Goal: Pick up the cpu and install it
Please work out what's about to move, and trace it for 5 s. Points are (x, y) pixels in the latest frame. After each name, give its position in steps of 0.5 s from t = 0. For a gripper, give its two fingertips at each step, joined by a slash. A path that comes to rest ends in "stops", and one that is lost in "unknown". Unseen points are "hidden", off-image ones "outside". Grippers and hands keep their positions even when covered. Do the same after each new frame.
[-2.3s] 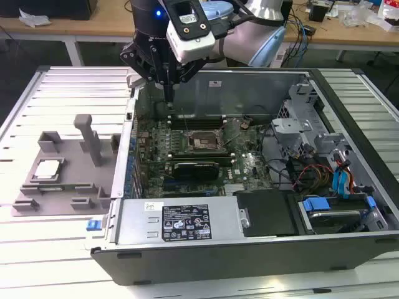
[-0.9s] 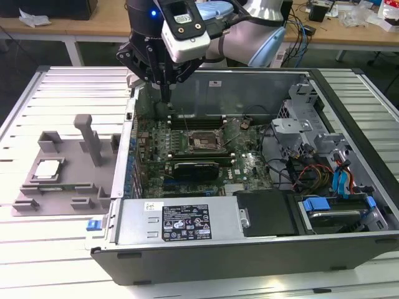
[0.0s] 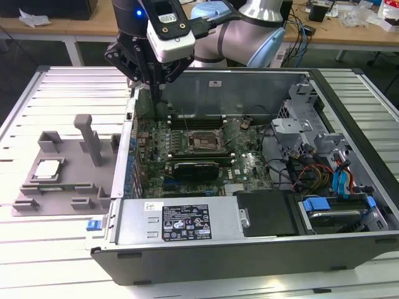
gripper: (158, 102)/(158, 102) (154, 102)/(154, 102) (150, 102)/(150, 102) (142, 102)/(142, 102) (135, 102)/(135, 102) (131, 102)/(131, 102) (125, 103)/(125, 103) (120, 103)/(119, 103) (113, 103)/(113, 103) (102, 103)/(102, 103) (93, 103)/(92, 103)

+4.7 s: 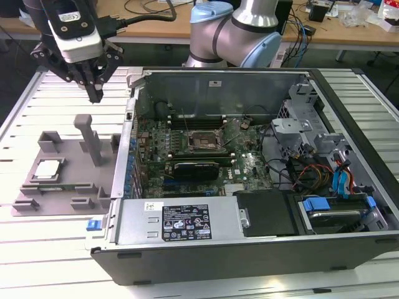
gripper: (98, 103)/(98, 103) (90, 103)/(90, 103) (85, 103)/(85, 103) (79, 103)/(79, 103) (71, 104)/(71, 104) (66, 104)/(66, 104) (57, 106)/(56, 106) (52, 110)/(52, 110) (48, 115)/(48, 115) (44, 121)/(44, 121) (42, 124)/(41, 124)

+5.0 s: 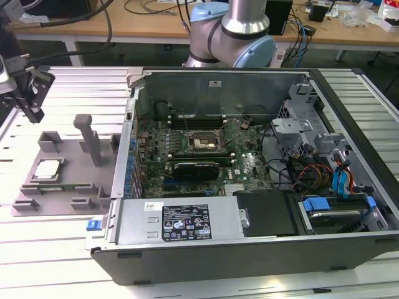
gripper: (42, 124)/(41, 124) (40, 125)/(40, 125) (40, 125)/(40, 125) (41, 126)/(40, 126) (41, 126)/(41, 126) (41, 129)/(41, 129) (39, 134)/(39, 134) (39, 136)/(38, 136) (38, 139)/(37, 139) (36, 141)/(36, 141) (35, 144)/(34, 144)

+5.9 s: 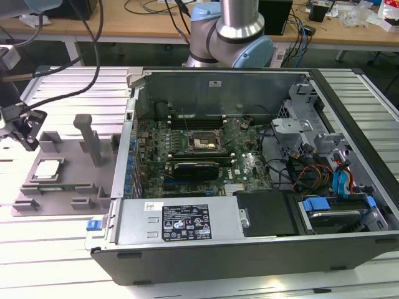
gripper: (37, 151)/(37, 151) (40, 157)/(39, 157) (42, 162)/(41, 162) (43, 166)/(43, 166) (43, 166)/(43, 166) (50, 165)/(36, 165) (54, 165)/(31, 165) (57, 166)/(29, 166) (59, 168)/(31, 168) (61, 169)/(33, 169) (65, 171)/(37, 172)

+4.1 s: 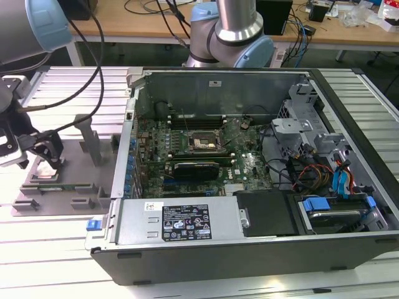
gripper: (60, 168)/(31, 168) (62, 170)/(34, 170) (65, 172)/(37, 172) stops

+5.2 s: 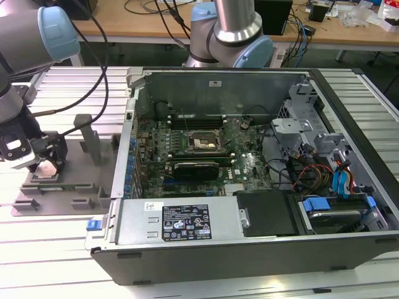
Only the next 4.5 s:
square silver CPU chip: (47, 169) (47, 169) (47, 169) (47, 169) (45, 166) (43, 163) (41, 160) (38, 157) (34, 152) (31, 147)
gripper: (64, 170)/(40, 171) (64, 170)/(40, 171) (64, 170)/(40, 171) (64, 170)/(40, 171) (61, 168)/(41, 169) (60, 166)/(39, 167) (57, 162)/(36, 163) (55, 159)/(34, 160) (52, 154)/(30, 155) (49, 149)/(27, 150)

